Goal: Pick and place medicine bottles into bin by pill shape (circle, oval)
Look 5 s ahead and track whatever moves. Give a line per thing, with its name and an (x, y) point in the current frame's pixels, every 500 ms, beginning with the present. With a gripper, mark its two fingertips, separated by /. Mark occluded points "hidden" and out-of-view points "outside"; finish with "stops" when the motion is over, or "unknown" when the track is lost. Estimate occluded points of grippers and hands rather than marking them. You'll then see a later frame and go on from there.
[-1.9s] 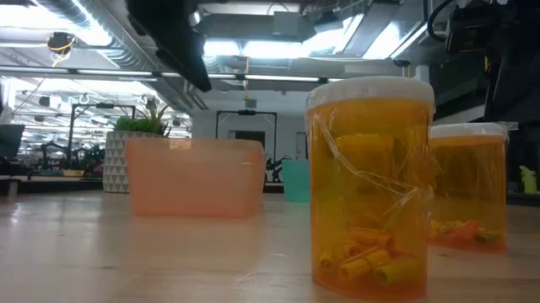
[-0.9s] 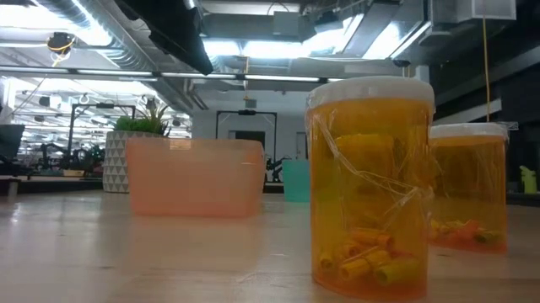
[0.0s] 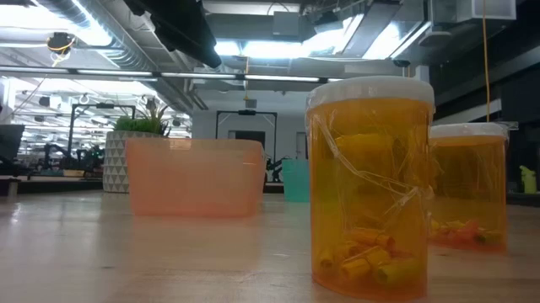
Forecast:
pale yellow-white packet: hidden hidden hidden hidden hidden hidden hidden hidden hidden (322, 56) (274, 88)
robot's left gripper: (218, 65)/(214, 50) (220, 66)/(217, 51) (220, 65)/(217, 51) (220, 65)/(217, 51) (220, 65)/(217, 51) (220, 65)/(217, 51) (220, 65)/(216, 51) (220, 65)/(216, 51) (217, 61)/(210, 48) (177, 19)/outside (165, 10)/outside
robot's right gripper: outside outside outside outside outside outside outside outside outside (351, 26)/(338, 35) (274, 60)/(264, 65)

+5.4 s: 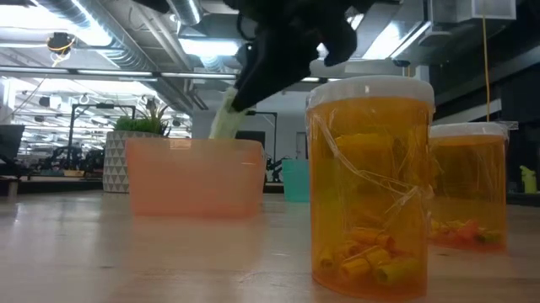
pale yellow-white packet: (226, 120) (230, 136) (231, 140) (232, 147) (234, 160) (235, 173) (232, 173) (230, 175) stops
robot's left gripper: (167, 10)/outside (168, 11)/outside (171, 23)/(167, 12) (170, 28)/(166, 17) stops
robot's right gripper: (239, 108)/(232, 109) (241, 119)/(238, 123) (240, 118)/(240, 123) (229, 124)/(230, 130) (244, 139)/(246, 143) (247, 143)/(250, 147) (242, 139)/(245, 144) (237, 151)/(241, 154) (235, 158)/(239, 161) stops

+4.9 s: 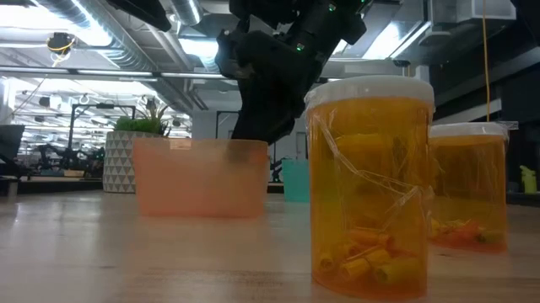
robot's right gripper: (233, 157)/(238, 161) (234, 156)/(238, 161) (229, 142)/(233, 149) (282, 80)/(280, 92) (475, 45)/(444, 61) outside outside outside outside outside outside

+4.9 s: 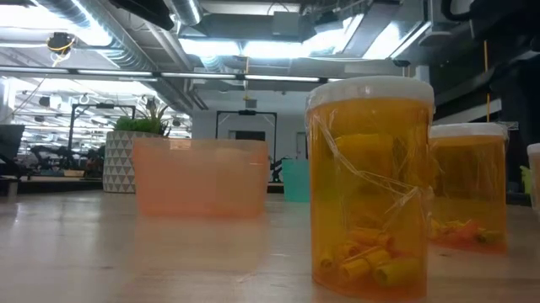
orange pill bottle: (538, 180) (538, 180) (520, 161) (502, 141) (484, 122) (344, 98) (321, 152) hidden hidden hidden hidden
robot's right gripper: outside/(538, 154) outside outside outside (506, 110)/(464, 115) (344, 84)/(336, 86) (314, 142)/(314, 142) (308, 164)/(309, 166) (308, 166)/(310, 167) (305, 157)/(307, 159) (326, 100)/(328, 109)

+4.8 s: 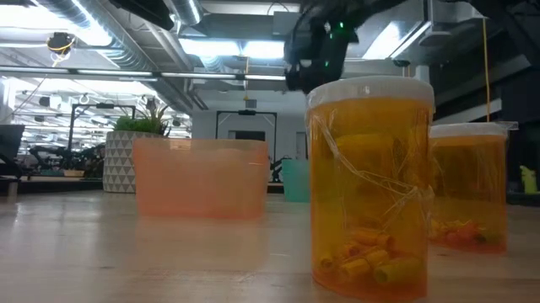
robot's right gripper: (310, 125)/(314, 130) (360, 66)/(357, 80) (486, 74)/(467, 94) outside/(512, 126) (482, 45)/(434, 80) (459, 95)/(418, 110) (456, 83)/(414, 99) (431, 82)/(400, 97) (427, 80)/(395, 100) outside/(466, 132) outside/(453, 171)

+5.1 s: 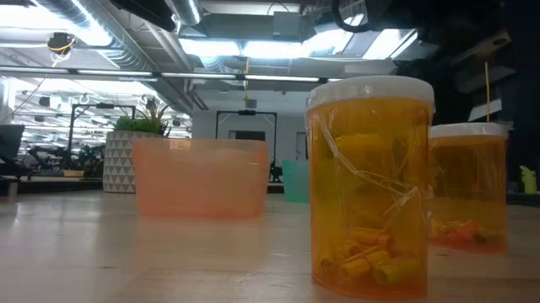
orange pill bottle: (466, 188) (464, 188) (451, 187) (450, 186) (447, 150) (410, 91) (351, 89) (335, 102) hidden hidden hidden
robot's right gripper: (538, 156)/(446, 168) (504, 148)/(424, 162) (477, 148)/(410, 158) (463, 149)/(417, 157) (468, 105)/(430, 124) (408, 52)/(397, 63) (335, 54)/(333, 64) (323, 98)/(326, 104) (317, 147)/(322, 150) (305, 154)/(312, 157) (301, 163)/(308, 165)

